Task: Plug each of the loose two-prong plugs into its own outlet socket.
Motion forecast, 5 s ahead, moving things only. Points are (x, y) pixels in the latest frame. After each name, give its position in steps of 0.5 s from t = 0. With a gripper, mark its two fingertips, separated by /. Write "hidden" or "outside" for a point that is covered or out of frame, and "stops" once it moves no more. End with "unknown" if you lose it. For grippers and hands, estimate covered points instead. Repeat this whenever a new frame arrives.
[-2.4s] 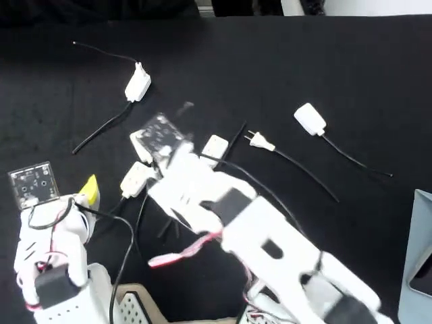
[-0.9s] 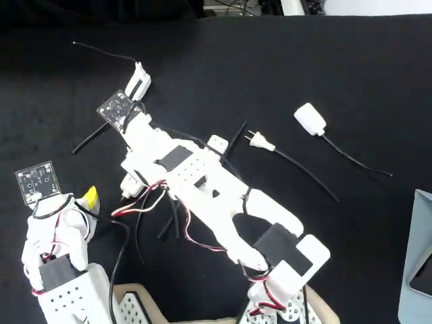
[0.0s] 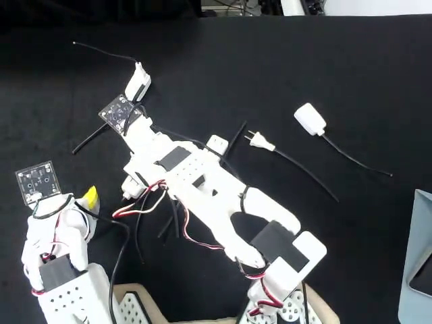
white two-prong plug with black cord: hidden hidden hidden hidden hidden hidden hidden (216, 82) (221, 83) (228, 88) (231, 103)
white outlet socket with black cord: (136, 180) (136, 182) (136, 182) (138, 183) (139, 184) (139, 182) (166, 143) (192, 104) (208, 88) (214, 90) (217, 95)
right gripper: (136, 176)/(144, 169) (138, 180)/(146, 173) (138, 180)/(146, 173) (140, 180)/(148, 173) (141, 180)/(149, 173) (140, 180)/(149, 173) (169, 141)/(179, 135) (198, 102)/(209, 97) (215, 86)/(226, 82) (224, 91)/(241, 89) (236, 113)/(263, 111)

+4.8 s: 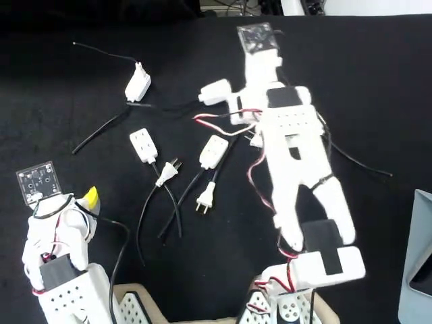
white two-prong plug with black cord: (232, 97) (230, 106) (230, 106) (227, 101) (219, 88) (220, 95) (223, 103) stops
white outlet socket with black cord: (215, 92) (217, 97) (217, 97) (214, 93) (205, 84) (206, 90) (209, 97) stops
right gripper: (230, 99)/(256, 98) (232, 123)/(260, 119) (222, 119)/(245, 113) (220, 104)/(236, 99) (214, 96)/(228, 90) (219, 95)/(239, 91) (214, 125)/(239, 119) (198, 172)/(224, 161) (197, 179)/(222, 168) (196, 186)/(220, 176) (197, 188)/(218, 179)

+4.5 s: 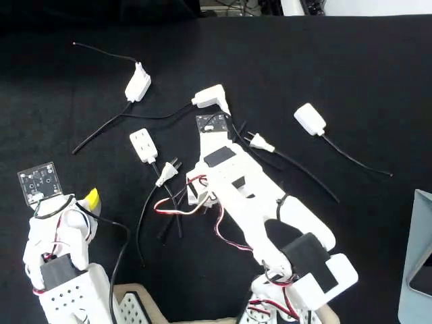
white two-prong plug with black cord: (207, 196) (206, 198) (206, 200) (233, 203) (249, 211) (257, 219) (257, 220) (254, 222) (254, 223) (254, 223) (258, 211)
right gripper: (196, 186)/(220, 176) (197, 188)/(218, 179) (200, 191)/(215, 184) (225, 194)/(236, 189) (240, 201)/(250, 197) (248, 209)/(259, 205) (246, 211)/(260, 206) (246, 214)/(263, 209) (246, 216)/(262, 212) (246, 217)/(258, 213) (251, 205)/(263, 202)

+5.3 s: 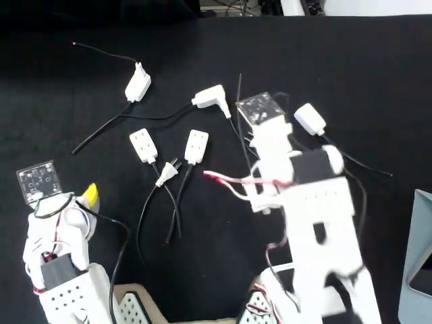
white two-prong plug with black cord: (262, 201) (212, 179) (166, 182) (177, 188) (200, 175) (224, 159) (242, 150) (261, 141) stops
white outlet socket with black cord: (196, 146) (196, 146) (196, 146) (196, 146) (196, 146) (197, 147) (197, 147) (198, 147) hidden hidden (187, 160)
left gripper: (88, 185)/(94, 183) (82, 167)/(124, 159) (109, 163)/(151, 163) (123, 167)/(167, 175) (114, 169)/(159, 175) (118, 169)/(161, 173) (142, 169)/(180, 176) (165, 170)/(199, 178) (165, 182)/(188, 189) (165, 195)/(177, 200) (157, 207)/(167, 212)
right gripper: (255, 196)/(267, 193) (207, 187)/(219, 178) (167, 191)/(175, 182) (173, 193)/(182, 183) (196, 180)/(206, 171) (221, 165)/(232, 157) (239, 154)/(250, 149) (257, 142)/(269, 140) stops

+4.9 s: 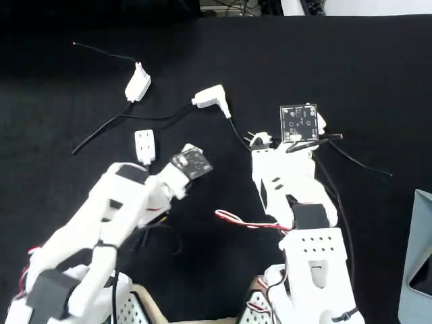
white two-prong plug with black cord: (261, 141) (261, 141) (260, 141) (260, 141) (260, 142) (253, 146) (234, 155) (214, 163) hidden hidden hidden
white outlet socket with black cord: (187, 160) (187, 160) (188, 161) hidden hidden hidden hidden (186, 188) stops
left gripper: (157, 213)/(165, 217) (154, 184)/(179, 190) (156, 170)/(189, 178) (166, 179)/(192, 189) (175, 187)/(196, 200) (168, 191)/(183, 203) (136, 188)/(145, 192) (115, 190)/(121, 190) stops
right gripper: (257, 142)/(269, 140) (257, 142)/(269, 140) (257, 143)/(269, 140) (257, 143)/(269, 140) (257, 143)/(269, 140) (249, 148)/(261, 144) (230, 160)/(241, 154) (209, 169)/(219, 162) (194, 177)/(204, 170) (189, 181)/(199, 174) (189, 184)/(198, 176)

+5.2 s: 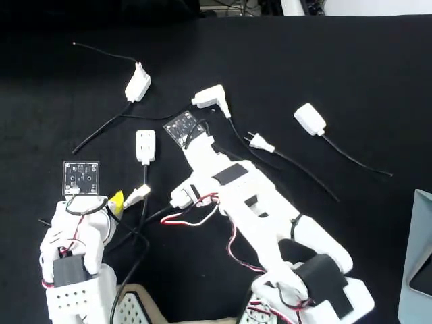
white two-prong plug with black cord: hidden hidden hidden (215, 69) (205, 89) (205, 112) stops
white outlet socket with black cord: (187, 191) (190, 185) (194, 146) (195, 88) (192, 93) (195, 119) stops
white two-prong plug with black cord: (138, 195) (138, 195) (134, 194) (127, 191) (126, 191) (125, 192) (124, 193) (124, 193) (126, 192) hidden hidden
left gripper: (116, 191)/(121, 190) (116, 191)/(121, 190) (116, 192)/(122, 191) (117, 193)/(122, 193) (117, 194)/(122, 194) (112, 195)/(118, 195) (103, 196)/(108, 196) (102, 192)/(114, 195) (110, 192)/(127, 197) (113, 191)/(123, 194) (120, 173)/(127, 176)
right gripper: (189, 185)/(198, 178) (193, 178)/(203, 170) (200, 140)/(210, 133) (205, 84)/(217, 77) (195, 81)/(213, 75) (189, 104)/(217, 96) (199, 134)/(227, 123) (223, 133)/(250, 126) (233, 132)/(259, 126) (233, 132)/(259, 126) (274, 125)/(301, 125)

